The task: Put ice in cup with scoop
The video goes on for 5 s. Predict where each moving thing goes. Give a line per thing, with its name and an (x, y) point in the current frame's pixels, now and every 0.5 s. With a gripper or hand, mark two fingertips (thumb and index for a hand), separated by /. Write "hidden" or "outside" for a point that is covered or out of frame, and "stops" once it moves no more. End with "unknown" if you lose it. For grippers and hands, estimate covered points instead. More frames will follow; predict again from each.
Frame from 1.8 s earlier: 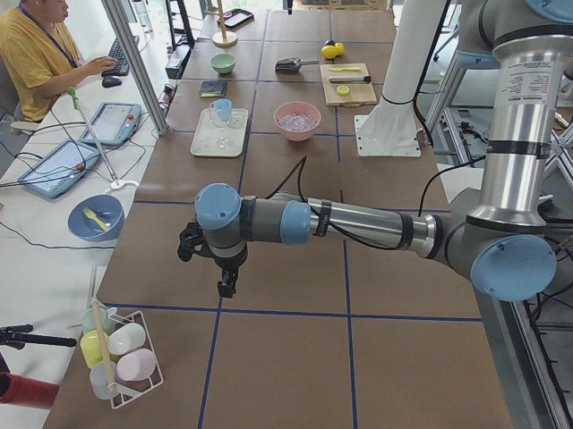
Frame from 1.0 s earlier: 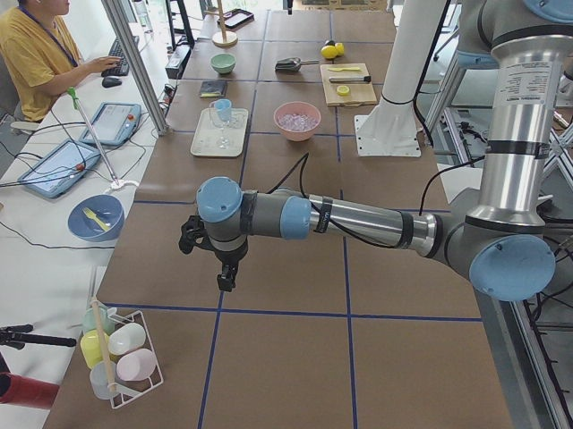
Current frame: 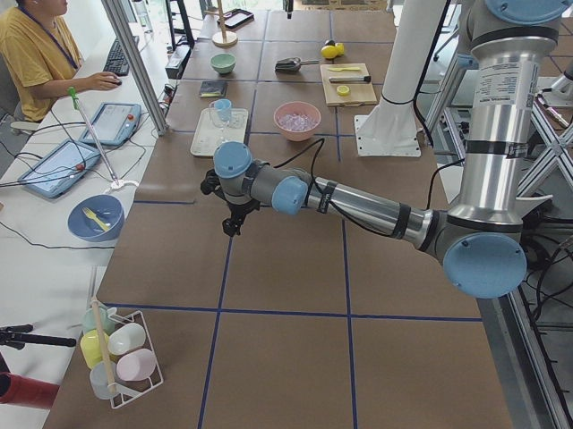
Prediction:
hand on the left: (111, 76)/(121, 80) (103, 69)/(111, 71) (95, 60)/(101, 62) (75, 41)/(82, 39) (55, 21)/(64, 16) (46, 13)/(56, 7) (46, 15)/(56, 9) (46, 16)/(57, 10) (45, 18)/(56, 11) (45, 19)/(55, 13) (56, 28)/(63, 23)
robot's left gripper: (238, 232)/(256, 210) (258, 194)/(281, 183) (270, 164)/(293, 161) (286, 151)/(306, 149) (291, 146)/(312, 145) stops
robot's right gripper: (294, 19)/(292, 13) (294, 20)/(291, 14) (295, 21)/(292, 15) (299, 26)/(295, 21) (304, 37)/(301, 32) (307, 51)/(306, 45) (310, 62)/(310, 55) (312, 68)/(312, 59) (313, 71)/(313, 62) stops

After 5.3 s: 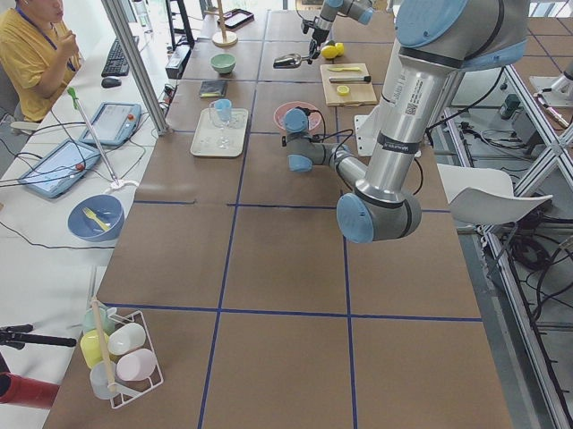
metal scoop: (291, 61) (292, 68) (292, 76) (295, 81) (300, 84) (304, 88) (307, 91) (309, 94) (309, 95) (309, 96) (308, 101)
hand on the left: (66, 36)/(73, 31) outside outside outside outside outside outside (39, 65)/(48, 72) (31, 65)/(41, 72) (21, 65)/(33, 72) (21, 65)/(33, 72)
hand on the right: outside outside (73, 72)/(78, 73) (73, 72)/(78, 73) (73, 72)/(78, 73) (71, 70)/(76, 73) (65, 66)/(71, 71) (59, 62)/(66, 69) (52, 64)/(60, 71) (45, 67)/(54, 74) (44, 67)/(52, 75)
robot's right gripper: (313, 64)/(312, 62) (315, 70)/(313, 68) (316, 77)/(313, 75) (315, 76)/(312, 74) (321, 73)/(317, 71) (323, 72)/(319, 70) (324, 71)/(320, 69) (324, 72)/(320, 71) (324, 74)/(319, 72) (323, 76)/(318, 75) (321, 82)/(316, 80)

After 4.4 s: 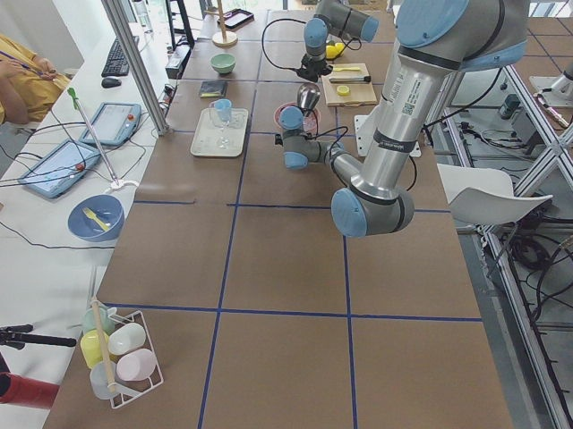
metal scoop: (309, 96) (308, 101) (307, 106) (306, 109) (305, 110) (304, 111) (303, 110) (302, 109) (302, 108) stops
robot's right gripper: (323, 76)/(319, 74) (321, 81)/(317, 79) (320, 87)/(316, 86) (319, 93)/(314, 91) (318, 95)/(313, 93) stops

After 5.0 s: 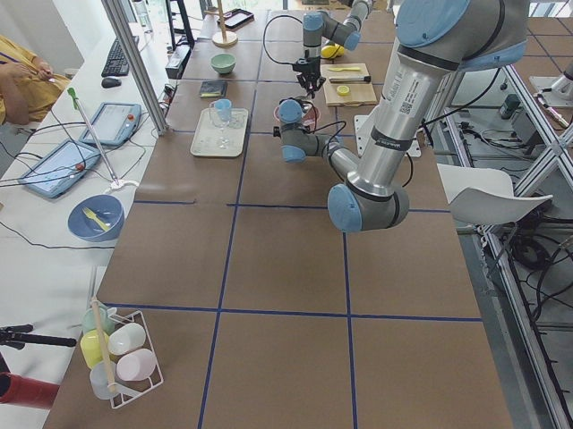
metal scoop: (301, 105) (301, 101) (302, 97) (297, 91) (286, 84) (273, 81) (258, 79) (248, 80) (243, 81) (240, 81) (237, 81)
robot's left gripper: (282, 136)/(302, 136) (282, 136)/(302, 136) (282, 136)/(302, 136) (280, 136)/(301, 136) (278, 138)/(299, 138) (278, 146)/(299, 146) (279, 154)/(300, 153) stops
robot's right gripper: (316, 98)/(312, 97) (316, 98)/(312, 97) (317, 94)/(313, 93) (317, 89)/(314, 88) (308, 82)/(304, 81) (297, 74)/(294, 73) (284, 76)/(282, 74) (273, 78)/(271, 76) (269, 77)/(268, 75) (266, 76)/(264, 75) (262, 71)/(260, 69)

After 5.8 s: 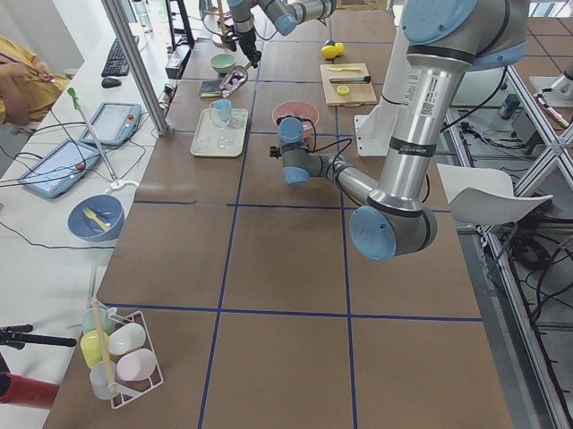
metal scoop: (235, 79) (235, 78) (235, 78) (241, 72) (253, 60) (266, 49) (274, 56) (282, 62) (288, 67) stops
hand on the right: (43, 69)/(50, 77) (43, 69)/(50, 77) (43, 69)/(50, 77) (43, 68)/(50, 76) (44, 68)/(51, 74) (44, 67)/(52, 72) (45, 68)/(53, 74) (46, 68)/(53, 75) (46, 68)/(54, 74) (45, 65)/(54, 67) (44, 63)/(54, 62)
robot's right gripper: (259, 67)/(257, 65) (258, 66)/(255, 64) (257, 66)/(255, 64) (266, 60)/(263, 58) (278, 54)/(278, 52) (290, 54)/(290, 52) (302, 61)/(302, 59) (309, 69)/(309, 67) (311, 72)/(311, 70) stops

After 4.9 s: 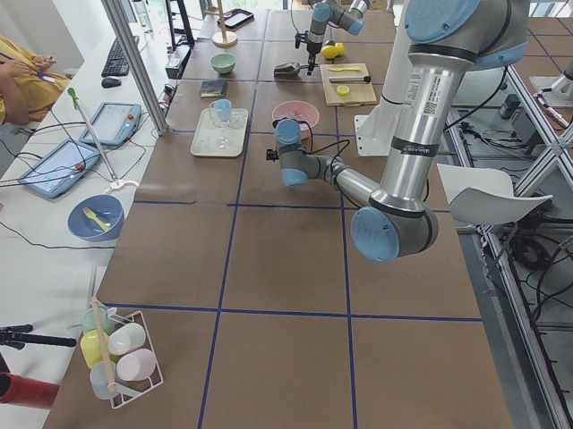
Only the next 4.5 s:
hand on the left: (22, 63)/(35, 71) (23, 64)/(35, 71) (23, 64)/(35, 71) (23, 64)/(36, 71) (23, 64)/(36, 71) (23, 64)/(36, 72) (23, 64)/(36, 72) (23, 64)/(36, 72) (35, 68)/(46, 74) (51, 73)/(59, 77)
hand on the right: (44, 63)/(54, 62) (45, 63)/(54, 63) (46, 64)/(55, 64) (47, 65)/(55, 65) (46, 66)/(55, 68) (47, 67)/(56, 69) (49, 67)/(59, 68) (51, 68)/(61, 68) (56, 70)/(64, 73) (62, 73)/(67, 79)
robot's left gripper: (275, 159)/(297, 158) (273, 159)/(294, 158) (260, 176)/(283, 174) (235, 217)/(261, 219) (209, 245)/(239, 243) (196, 256)/(226, 252) (201, 275)/(231, 267) (203, 294)/(231, 276) (220, 288)/(240, 261) (222, 284)/(232, 253)
robot's right gripper: (312, 75)/(313, 69) (312, 74)/(313, 64) (309, 63)/(310, 54) (302, 47)/(302, 40) (299, 34)/(298, 26) (299, 32)/(297, 24) (299, 32)/(297, 24) (299, 27)/(297, 19) (299, 23)/(297, 16) (298, 20)/(296, 13)

